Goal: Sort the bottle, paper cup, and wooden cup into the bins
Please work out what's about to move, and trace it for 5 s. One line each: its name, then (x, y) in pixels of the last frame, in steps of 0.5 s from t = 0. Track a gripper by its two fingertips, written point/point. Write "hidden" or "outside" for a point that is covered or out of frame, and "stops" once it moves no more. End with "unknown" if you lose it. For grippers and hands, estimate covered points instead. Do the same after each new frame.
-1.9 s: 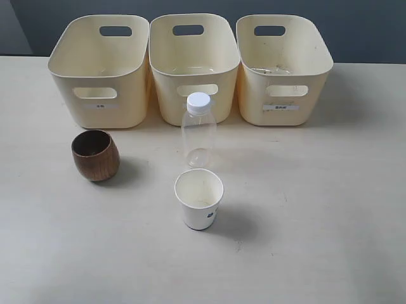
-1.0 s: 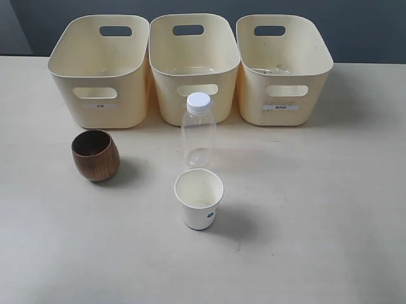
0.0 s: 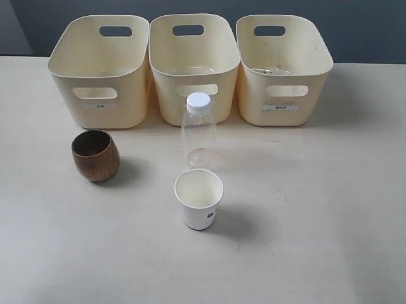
robot's right gripper: outside outside outside (276, 69)/(276, 69) (195, 97)/(242, 76) (188, 94)/(227, 80) (179, 101)/(216, 88) (175, 106)/(210, 93) (175, 107)/(210, 96) (172, 101)/(207, 93) (180, 104)/(207, 100)

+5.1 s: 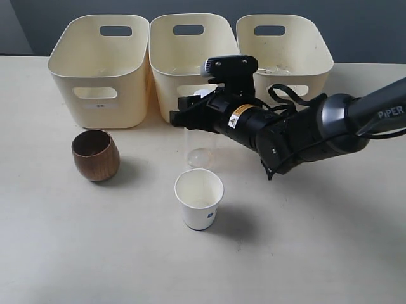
clear plastic bottle with white cap: (200, 129) (233, 82) (265, 35) (309, 24) (282, 30) (283, 54) (284, 78) (284, 78) hidden (284, 78) (284, 78)
robot's right gripper: (180, 104)/(207, 100) (179, 60)/(211, 55) outside outside outside outside outside (196, 63)/(235, 62) (203, 131)/(241, 127) (198, 151)/(236, 147) (192, 161)/(231, 155)

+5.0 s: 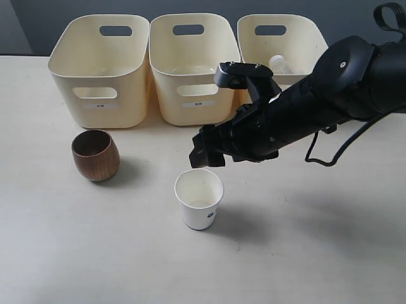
white paper cup: (199, 199) (199, 199) (199, 199) (199, 199) (199, 199) (199, 199) (199, 199) (199, 199) (199, 199) (200, 198) (199, 187)
robot's right gripper: (192, 161)/(231, 155) (199, 173)/(238, 167) (199, 175)/(238, 169) (199, 176)/(238, 170) (199, 178)/(238, 172) (204, 183)/(243, 177) (203, 183)/(242, 178) (193, 181)/(233, 175) (193, 180)/(233, 175) (198, 190)/(233, 185) (216, 188)/(217, 188)

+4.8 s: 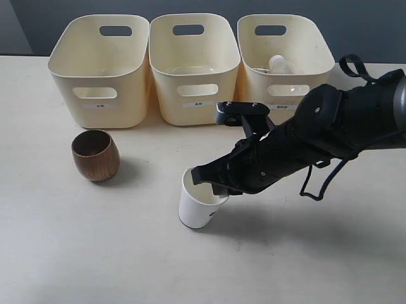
white paper cup: (202, 198) (193, 172) (190, 56) (187, 23) (192, 38) (201, 66) (206, 70) hidden hidden hidden (206, 70)
robot's right gripper: (215, 188)/(217, 188) (207, 162)/(208, 161) (204, 50)/(205, 50) (217, 17)/(218, 17) (191, 19)/(205, 19) (175, 35)/(205, 36) (152, 61)/(182, 61) (99, 124)/(133, 118) (77, 127)/(116, 123) (92, 146)/(127, 144) (97, 144)/(131, 143)

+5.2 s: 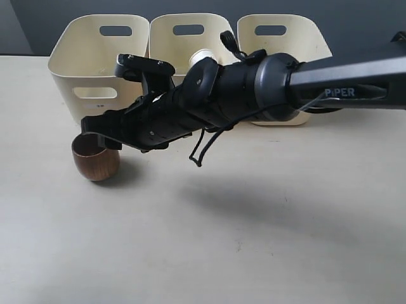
brown wooden cup: (96, 155) (96, 155) (96, 155) (96, 155) (96, 155) (96, 155) (94, 157) (82, 145) (63, 62) (63, 35) (74, 46)
robot's right gripper: (97, 140)/(131, 140) (78, 136)/(112, 137) (86, 144)/(118, 145) (86, 144)/(118, 145) (86, 144)/(118, 145) (86, 144)/(118, 145) (90, 154)/(122, 155) (105, 156)/(109, 156) (74, 58)/(79, 59) (96, 12)/(101, 13) (100, 30)/(105, 31)

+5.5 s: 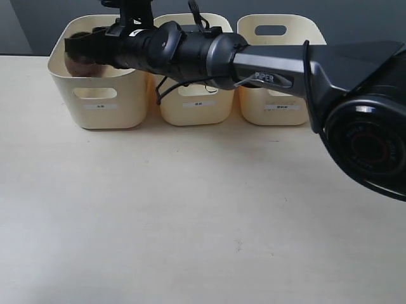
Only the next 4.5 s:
brown wooden cup: (86, 56) (114, 62) (131, 65) stops
robot's right gripper: (86, 43)/(112, 43) (79, 46)/(91, 46) (110, 44)/(110, 44) (142, 20)/(142, 20) (218, 39)/(218, 39) (320, 80)/(320, 80) (390, 138)/(390, 138) (387, 164)/(387, 164) (354, 193)/(354, 193) (329, 211)/(329, 211)

